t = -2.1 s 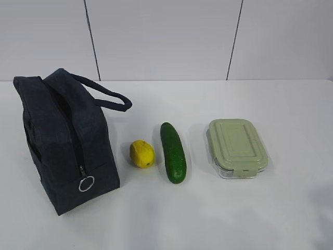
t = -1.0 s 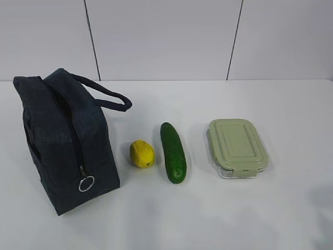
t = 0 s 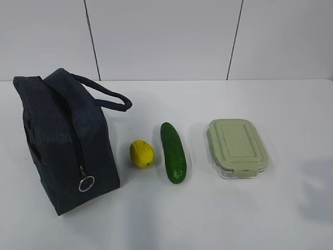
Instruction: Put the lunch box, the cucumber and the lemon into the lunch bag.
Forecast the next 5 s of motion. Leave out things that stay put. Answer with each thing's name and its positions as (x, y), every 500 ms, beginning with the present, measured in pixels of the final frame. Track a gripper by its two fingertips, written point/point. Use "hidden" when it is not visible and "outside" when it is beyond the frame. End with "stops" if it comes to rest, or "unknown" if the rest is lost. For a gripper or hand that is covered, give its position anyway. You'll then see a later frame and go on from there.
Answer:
robot's right gripper: outside outside (315, 130)/outside (272, 117)/(297, 117) (270, 105)/(286, 111) (263, 119)/(275, 127) (259, 125)/(269, 133) (255, 125)/(266, 134) (255, 130)/(265, 138) (249, 132)/(260, 139) (247, 136)/(257, 144)

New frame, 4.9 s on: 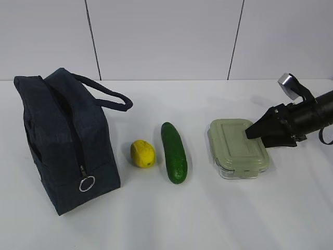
green-lidded lunch box: (238, 148) (238, 148) (236, 149) (236, 149) (236, 149) (240, 146) (243, 129) (244, 124) (244, 122) (243, 120) (243, 119)
robot's left gripper: outside outside outside outside outside outside outside outside outside outside (1, 89)/(15, 71)
robot's right gripper: (248, 135)/(258, 143) (245, 137)/(254, 145) (244, 136)/(251, 142) (244, 136)/(250, 142) (243, 136)/(250, 142) (247, 131)/(254, 137) (250, 113)/(258, 120) (252, 107)/(260, 115) (252, 106)/(260, 114) (251, 104)/(259, 112) (251, 103)/(259, 112)

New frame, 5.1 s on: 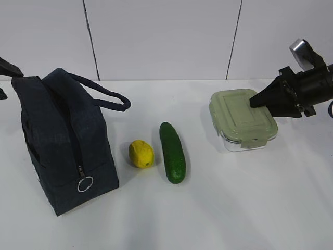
dark blue lunch bag: (69, 141) (69, 141) (69, 142) (65, 148) (46, 149) (55, 151) (55, 149) (55, 149) (56, 151) (67, 145) (70, 139)
green-lidded lunch box: (243, 119) (243, 119) (243, 116) (241, 104) (217, 94) (172, 75) (130, 85) (102, 94) (109, 98) (101, 111) (87, 120)
robot's left gripper: (7, 90)/(20, 72) (28, 99)/(38, 85) (37, 100)/(37, 100) (37, 103)/(37, 103) (19, 92)/(19, 92) (34, 96)/(34, 96) (34, 95)/(34, 95) (38, 95)/(38, 95) (48, 95)/(48, 95) (61, 88)/(62, 88) (66, 79)/(66, 79)
robot's right gripper: (251, 103)/(259, 112) (251, 103)/(259, 112) (250, 103)/(258, 112) (254, 86)/(262, 96) (224, 79)/(233, 90) (180, 52)/(192, 66) (128, 69)/(145, 82) (112, 62)/(131, 75) (122, 78)/(141, 85) (101, 98)/(121, 103) (82, 102)/(102, 107)

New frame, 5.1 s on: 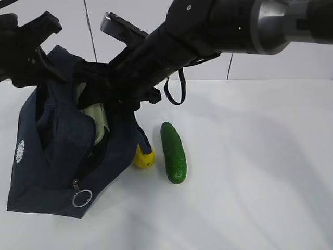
dark blue lunch bag: (69, 139) (63, 142) (63, 139) (70, 140) (76, 141) (79, 143) (76, 145) (73, 146) stops
green-lidded lunch box: (83, 121) (77, 123) (76, 123) (80, 136) (85, 148) (84, 157) (79, 158) (75, 159) stops
green cucumber: (174, 153) (174, 153) (174, 153) (174, 153) (174, 153) (174, 153) (174, 153) (174, 153) (174, 153) (171, 149) (159, 111)
robot's left gripper: (66, 79)/(66, 79) (71, 81)/(71, 81) (73, 78)/(73, 78) (75, 77)/(75, 77) (71, 80)/(71, 80) (60, 85)/(60, 85) (56, 91)/(56, 91) stops
robot's right gripper: (81, 103)/(102, 108) (77, 99)/(97, 105) (75, 102)/(96, 107) (66, 103)/(91, 110) (68, 106)/(95, 113) (140, 100)/(164, 98) (172, 122)/(195, 116) (167, 138)/(189, 132) (160, 148)/(181, 144) (161, 150)/(177, 147) (167, 111)/(184, 107)

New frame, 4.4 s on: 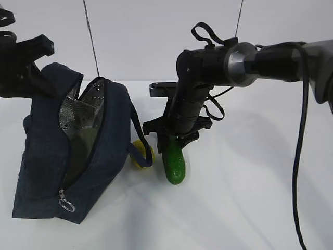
dark blue lunch bag: (73, 146) (73, 146) (73, 145) (74, 144) (75, 144) (75, 143) (75, 143) (60, 143) (50, 147) stops
green cucumber: (172, 154) (161, 116) (149, 78) (110, 94) (93, 112) (90, 118) hidden hidden hidden hidden hidden
robot's left gripper: (55, 94)/(55, 94) (55, 94)/(55, 94) (55, 93)/(55, 93) (55, 90)/(55, 90) (57, 89)/(57, 89) (58, 88)/(58, 88) (58, 88)/(58, 88) (35, 91)/(35, 91) (18, 99)/(18, 99) (13, 101)/(13, 101) (13, 101)/(13, 101)
robot's right gripper: (161, 150)/(177, 147) (168, 122)/(185, 118) (137, 71)/(156, 73) (90, 81)/(113, 85) (76, 104)/(100, 107) (64, 104)/(98, 109) (81, 90)/(112, 92) (119, 67)/(146, 62) (141, 110)/(166, 101) (139, 140)/(164, 131) (131, 158)/(157, 150)

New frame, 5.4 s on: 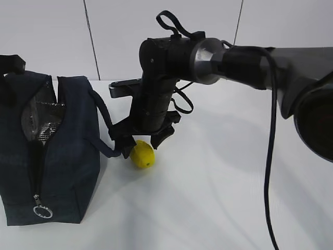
dark blue lunch bag: (48, 148) (50, 148) (50, 148) (50, 148) (53, 146) (58, 144) (58, 144) (58, 144) (58, 144) (59, 144) (60, 142)
yellow lemon: (142, 154) (143, 154) (148, 144) (148, 108) (107, 78) (54, 90) (58, 136) (57, 144) (58, 144) (59, 144) (56, 143)
robot's left gripper: (13, 101)/(13, 101) (14, 100)/(14, 100) (14, 99)/(14, 99) (14, 99)/(14, 99) (22, 97)/(22, 97) (32, 92)/(32, 92) (33, 92)/(33, 92) (33, 92)/(33, 92) (33, 92)/(33, 92) (33, 91)/(33, 91) (33, 89)/(33, 89)
robot's right gripper: (126, 154)/(151, 145) (129, 163)/(152, 154) (138, 159)/(155, 152) (148, 110)/(166, 105) (88, 81)/(112, 86) (35, 91)/(64, 94) (33, 114)/(72, 115) (83, 73)/(110, 73) (109, 74)/(131, 76) (98, 101)/(116, 103) (100, 101)/(100, 101)

